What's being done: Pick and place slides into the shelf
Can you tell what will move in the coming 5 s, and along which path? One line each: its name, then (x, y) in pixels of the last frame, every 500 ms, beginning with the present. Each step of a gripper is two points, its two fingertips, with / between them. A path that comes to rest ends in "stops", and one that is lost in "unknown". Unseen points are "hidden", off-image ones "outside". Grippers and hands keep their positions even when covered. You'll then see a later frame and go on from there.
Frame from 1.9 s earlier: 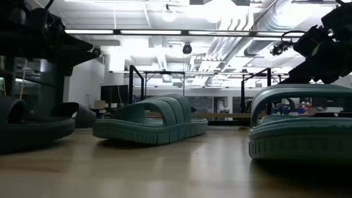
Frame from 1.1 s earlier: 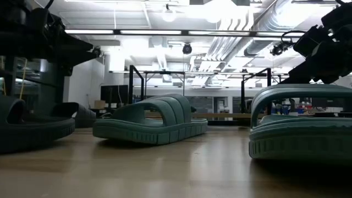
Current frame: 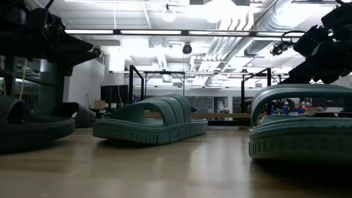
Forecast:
robot's left gripper: (96, 55)/(94, 48) (96, 55)/(94, 48) (96, 55)/(94, 48) (96, 55)/(94, 48) (96, 55)/(94, 48) (96, 55)/(94, 48) (96, 56)/(94, 48) (93, 49)/(89, 37) (89, 44)/(82, 30) (89, 43)/(82, 30) (88, 36)/(81, 22)
robot's right gripper: (288, 76)/(277, 88) (288, 77)/(277, 88) (288, 76)/(277, 88) (288, 76)/(277, 88) (288, 76)/(277, 88) (288, 77)/(277, 88) (285, 76)/(274, 86) (276, 77)/(270, 88) (288, 74)/(281, 91) (302, 69)/(292, 91) (297, 65)/(287, 88)

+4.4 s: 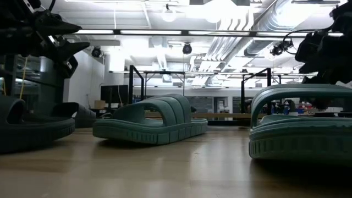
green slide sandal: (307, 124) (305, 127) (302, 130) (301, 133) (301, 134) (301, 134) (301, 134) (301, 134) (303, 136) (303, 138) (258, 118)
robot's left gripper: (89, 43)/(82, 30) (89, 36)/(82, 22) (85, 21)/(75, 6) (92, 21)/(83, 6) (103, 31)/(97, 17) (107, 35)/(102, 22) (108, 30)/(102, 17) (108, 30)/(102, 16) (108, 30)/(103, 17) (108, 30)/(103, 17) (110, 32)/(105, 19)
robot's right gripper: (300, 73)/(291, 94) (300, 67)/(290, 90) (304, 80)/(289, 107) (307, 84)/(286, 117) (279, 91)/(266, 118) (273, 61)/(260, 98) (305, 61)/(286, 102) (321, 61)/(298, 104) (335, 92)/(310, 133) (324, 108)/(318, 115) (305, 108)/(305, 108)

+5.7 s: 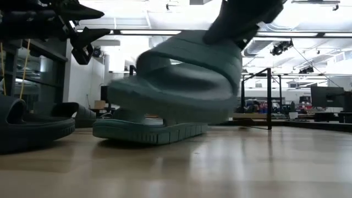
green slide sandal: (179, 81) (166, 43) (157, 13) (160, 20) (167, 22) (172, 24) (169, 20) stops
robot's left gripper: (110, 29)/(105, 16) (110, 26)/(105, 13) (110, 25)/(104, 11) (106, 20)/(98, 6) (108, 21)/(100, 7) (117, 33)/(108, 10) (117, 34)/(109, 11) (117, 35)/(110, 12) (118, 36)/(112, 13) (132, 39)/(127, 16) (144, 29)/(143, 18)
robot's right gripper: (205, 45)/(205, 45) (156, 10)/(156, 10) outside outside outside outside outside outside outside outside (167, 1)/(167, 1)

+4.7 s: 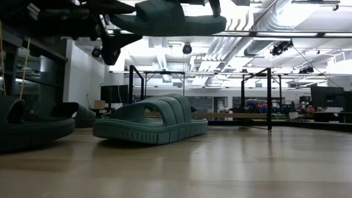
green slide sandal: (167, 20) (167, 19) (165, 18) (161, 16) (158, 12) (157, 10) (156, 14) (159, 17) stops
robot's left gripper: (143, 35)/(138, 12) (144, 26)/(143, 23) (141, 24)/(141, 20) (134, 26)/(133, 21) (128, 29)/(127, 24) (125, 20)/(124, 14) (125, 28)/(124, 22) stops
robot's right gripper: outside (166, 1)/(166, 1) outside/(167, 2) (170, 3)/(175, 8) outside outside outside outside outside outside outside

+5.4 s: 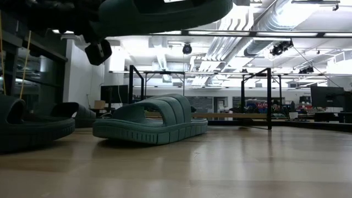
green slide sandal: (159, 13) (161, 15) (165, 17) (181, 19) (192, 26) (200, 34) (207, 42) (216, 54) (214, 72) (212, 85) (212, 90)
robot's left gripper: (126, 26)/(124, 20) (126, 26)/(125, 21) (131, 36)/(125, 16) (126, 19)/(122, 1) (119, 20)/(115, 6) (119, 20)/(115, 6) (119, 21)/(115, 8) (119, 22)/(117, 9) (119, 25)/(117, 13) stops
robot's right gripper: outside outside outside (171, 10)/(171, 10) (192, 19)/(192, 19) (195, 30)/(195, 30) (201, 39)/(201, 39) (221, 49)/(221, 49) (218, 67)/(218, 67) (221, 77)/(221, 77) (220, 83)/(220, 83)

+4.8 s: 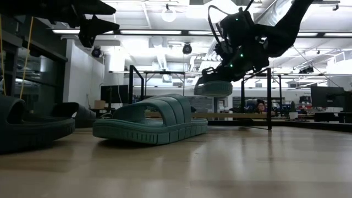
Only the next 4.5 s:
green slide sandal: (213, 87) (212, 96) (211, 100) (211, 102) (210, 103) (209, 103) (207, 103) (203, 103) stops
robot's right gripper: (221, 80)/(221, 80) (219, 88)/(219, 88) (218, 92)/(218, 92) (215, 94)/(216, 94) (216, 98)/(218, 97) (213, 99)/(215, 98) (207, 100)/(215, 98) (205, 98)/(213, 95) (206, 96)/(215, 94) (209, 92)/(218, 88)

